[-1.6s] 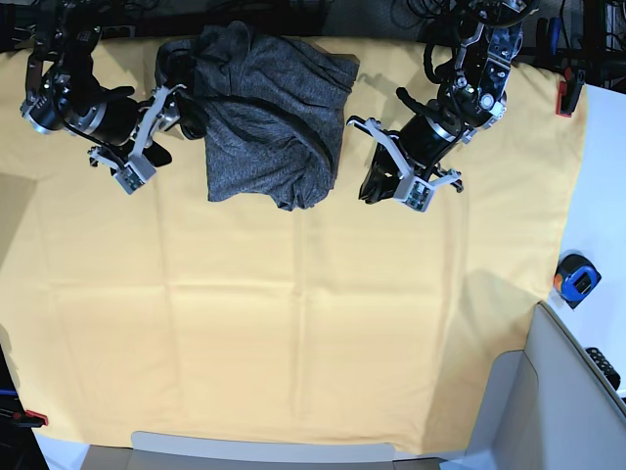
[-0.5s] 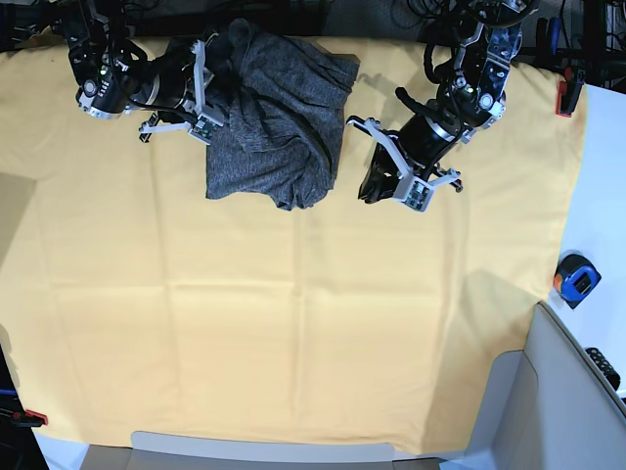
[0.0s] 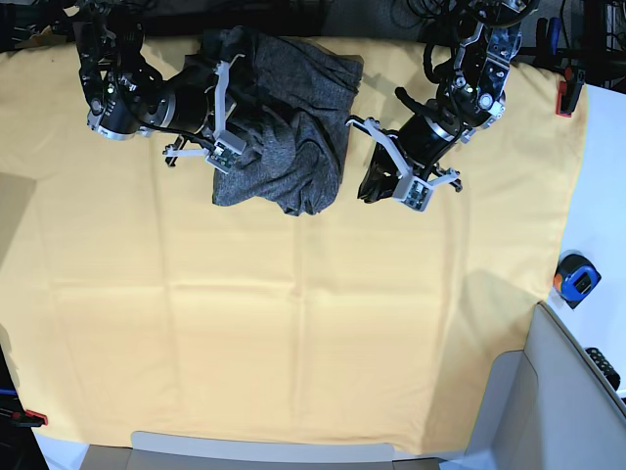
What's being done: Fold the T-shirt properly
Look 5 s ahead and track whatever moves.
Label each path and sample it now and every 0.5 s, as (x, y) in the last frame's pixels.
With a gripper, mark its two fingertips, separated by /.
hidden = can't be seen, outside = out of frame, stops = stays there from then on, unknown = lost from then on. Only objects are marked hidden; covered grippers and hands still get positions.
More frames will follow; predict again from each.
robot's left gripper: (359, 190)/(357, 189) (359, 189)/(357, 188) (359, 189)/(358, 188) (360, 188)/(358, 187) (361, 182)/(359, 181) (351, 174)/(349, 173) (351, 173)/(349, 172) (351, 167)/(350, 166) (351, 167)/(350, 166) (352, 166)/(350, 165) (375, 179)/(373, 178)
robot's right gripper: (254, 107)/(252, 111) (264, 99)/(254, 114) (254, 75)/(243, 93) (254, 73)/(243, 91) (244, 72)/(220, 108) (230, 55)/(209, 87) (275, 54)/(262, 78) (304, 75)/(303, 76) (289, 72)/(279, 83) (307, 81)/(306, 82) (335, 99)/(334, 100)

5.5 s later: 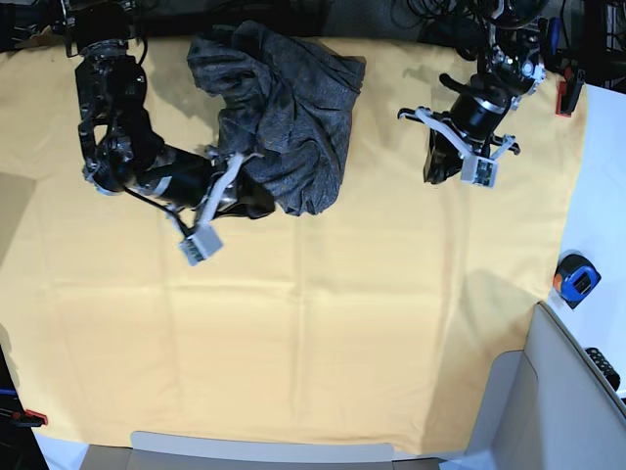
dark grey T-shirt: (280, 117) (280, 117) (280, 117) (280, 117) (281, 117) (285, 117) (293, 117) stops
robot's left gripper: (422, 170)/(420, 169) (399, 147)/(394, 145) (397, 149)/(391, 147) (396, 148)/(391, 147) (397, 145)/(392, 144) (400, 155)/(395, 153) (415, 156)/(410, 155) (463, 180)/(448, 178) (472, 162)/(457, 161) (371, 171)/(370, 170) (459, 192)/(457, 192)
robot's right gripper: (264, 196)/(263, 196) (234, 118)/(220, 127) (307, 91)/(287, 112) (300, 87)/(290, 96) (332, 90)/(332, 90) (361, 86)/(361, 86) (398, 87)/(398, 88) (386, 160)/(386, 161) (256, 195)/(255, 195) (222, 187)/(222, 187) (309, 143)/(309, 143)

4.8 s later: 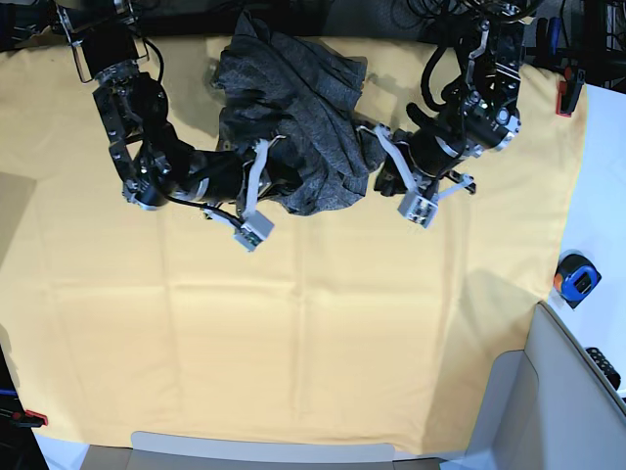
dark grey T-shirt: (295, 119) (301, 116) (304, 112) (304, 110) stops
robot's left gripper: (387, 184)/(386, 183) (475, 184)/(473, 184) (473, 182)/(472, 182) (471, 153)/(468, 152) (472, 139)/(464, 137) (471, 137)/(463, 136) (471, 137)/(463, 136) (471, 137)/(463, 136) (472, 135)/(463, 134) (451, 90)/(435, 81) (406, 75)/(391, 66)
robot's right gripper: (292, 171)/(292, 171) (327, 105)/(326, 106) (350, 86)/(350, 86) (288, 178)/(278, 186) (235, 161)/(213, 181) (246, 178)/(230, 183) (269, 178)/(250, 175) (263, 164)/(238, 166) (286, 159)/(265, 161) (279, 148)/(274, 149) (278, 148)/(273, 149)

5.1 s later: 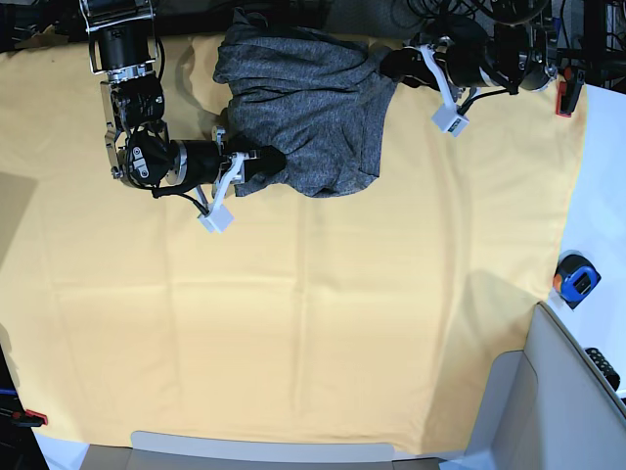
robot's left gripper: (394, 66)/(380, 58) (369, 67)/(356, 57) (394, 80)/(374, 71) (419, 92)/(402, 88) (418, 80)/(399, 70) (373, 60)/(352, 40) (368, 61)/(344, 42) (361, 60)/(336, 47) (352, 60)/(332, 56) (352, 61)/(332, 57) (345, 68)/(340, 66)

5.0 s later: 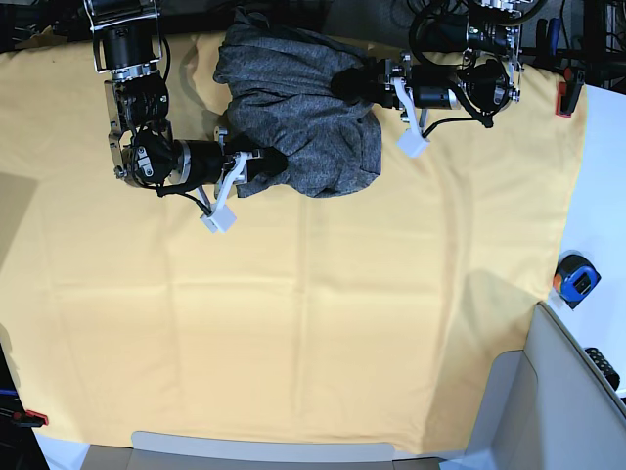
dark grey T-shirt: (301, 107) (300, 107) (290, 116) (283, 127) (273, 129) (261, 124) (249, 126) (253, 133) (262, 146) (267, 153) (273, 162)
robot's left gripper: (345, 68)/(340, 66) (354, 85)/(351, 84) (363, 110)/(359, 108) (342, 150)/(339, 146) (327, 164)/(324, 159) (296, 174)/(294, 169) (282, 185)/(279, 180) (281, 187)/(278, 181) (287, 205)/(284, 200) (290, 210)/(285, 202) (318, 264)/(300, 243)
robot's right gripper: (279, 148)/(274, 149) (279, 149)/(274, 150) (239, 143)/(234, 143) (236, 146)/(230, 145) (224, 134)/(220, 132) (206, 109)/(202, 106) (195, 101)/(190, 99) (214, 112)/(208, 111) (222, 116)/(216, 115) (227, 119)/(220, 118) (233, 121)/(210, 119)

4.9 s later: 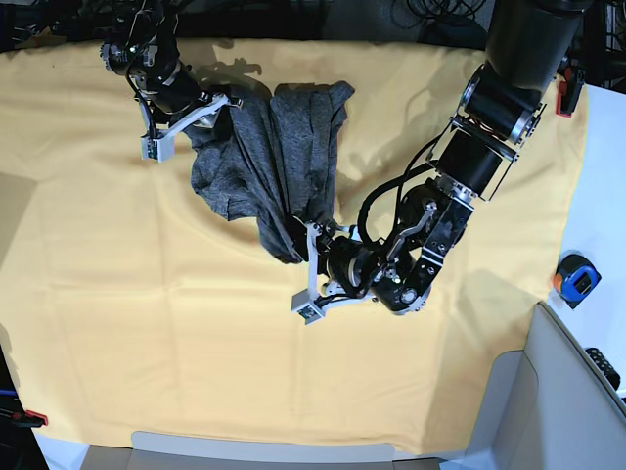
dark grey T-shirt: (273, 163) (272, 161) (270, 160) (267, 157) (264, 156) (264, 156) (261, 160) (255, 164) stops
robot's left gripper: (315, 256)/(297, 236) (326, 254)/(308, 232) (348, 259)/(331, 237) (400, 237)/(378, 217) (435, 196)/(414, 175) (429, 187)/(409, 166) (427, 171)/(407, 151) (423, 161)/(403, 141) (423, 160)/(403, 140) (418, 133)/(398, 113) (382, 122)/(362, 103)
robot's right gripper: (234, 120)/(212, 118) (229, 140)/(207, 138) (226, 147)/(202, 145) (200, 194)/(176, 192) (200, 206)/(178, 205) (214, 180)/(192, 183) (223, 206)/(222, 206) (205, 230)/(204, 230) (208, 243)/(169, 252) (156, 165)/(122, 163) (175, 135)/(145, 133)

